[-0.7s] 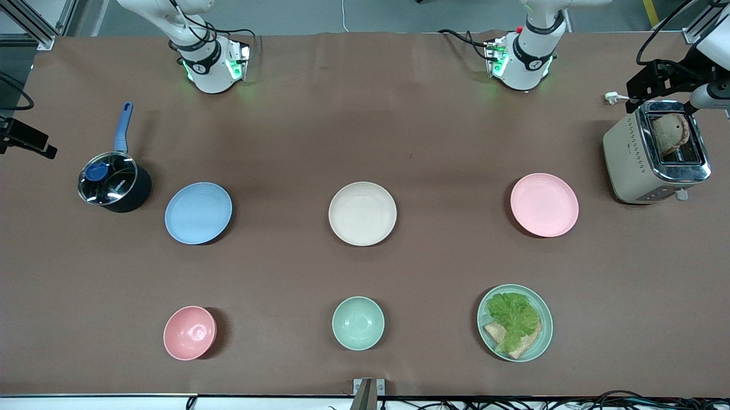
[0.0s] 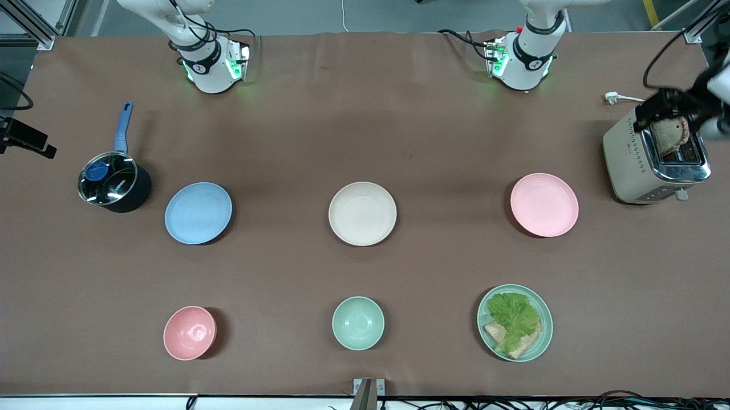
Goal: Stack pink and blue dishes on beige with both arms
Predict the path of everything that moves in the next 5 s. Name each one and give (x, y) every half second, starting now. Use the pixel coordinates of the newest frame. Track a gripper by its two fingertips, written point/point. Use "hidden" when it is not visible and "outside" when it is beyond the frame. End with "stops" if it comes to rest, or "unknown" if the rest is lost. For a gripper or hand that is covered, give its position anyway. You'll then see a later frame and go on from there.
pink plate: (544, 205) (544, 205) (544, 205) (544, 205) (537, 208) (519, 217) (501, 226) (412, 217) (365, 211) stops
blue plate: (198, 213) (198, 213) (198, 213) (198, 213) (199, 213) (202, 212) (205, 211) (191, 202) (229, 205) (267, 203) (308, 198)
robot's left gripper: (637, 132)/(687, 131) (617, 200)/(656, 197) (588, 224)/(620, 223) (575, 218)/(600, 219) (568, 214)/(583, 215) (569, 218)/(571, 218) (537, 223)/(538, 223) (442, 208)/(444, 208) (395, 205)/(397, 205) (396, 209)/(397, 209) (393, 210)/(402, 210)
robot's right gripper: (7, 149)/(53, 154) (41, 173)/(81, 173) (108, 207)/(140, 203) (141, 225)/(167, 217) (158, 227)/(181, 218) (173, 224)/(181, 221) (177, 219)/(179, 218) (154, 210)/(156, 209) (195, 210)/(197, 210) (232, 206)/(234, 206) (275, 199)/(277, 199)

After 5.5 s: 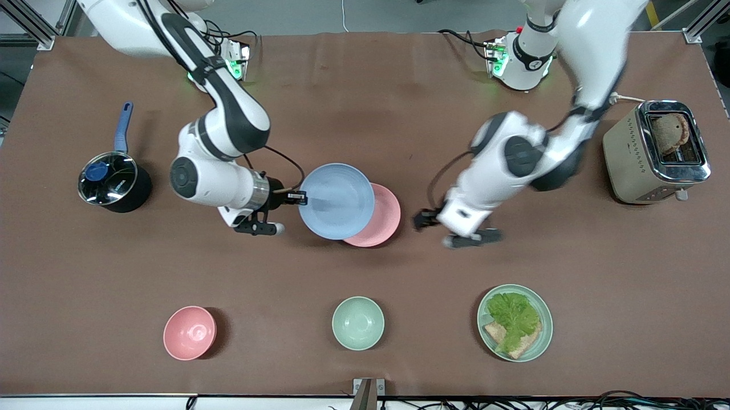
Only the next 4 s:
blue plate: (336, 202) (360, 205) (365, 207) stops
robot's left gripper: (423, 229)/(453, 225) (579, 225)/(621, 218) (646, 162)/(703, 159) (634, 122)/(688, 121) (634, 115)/(688, 114) (633, 116)/(687, 115) (631, 116)/(685, 115) (627, 117)/(680, 117) (620, 127)/(671, 127)
robot's right gripper: (305, 201)/(307, 201) (329, 203)/(331, 203) (336, 203)/(338, 204) (324, 203)/(343, 205) (285, 204)/(314, 204) (160, 195)/(195, 202) (55, 166)/(94, 177) (7, 132)/(52, 142) (3, 132)/(48, 141)

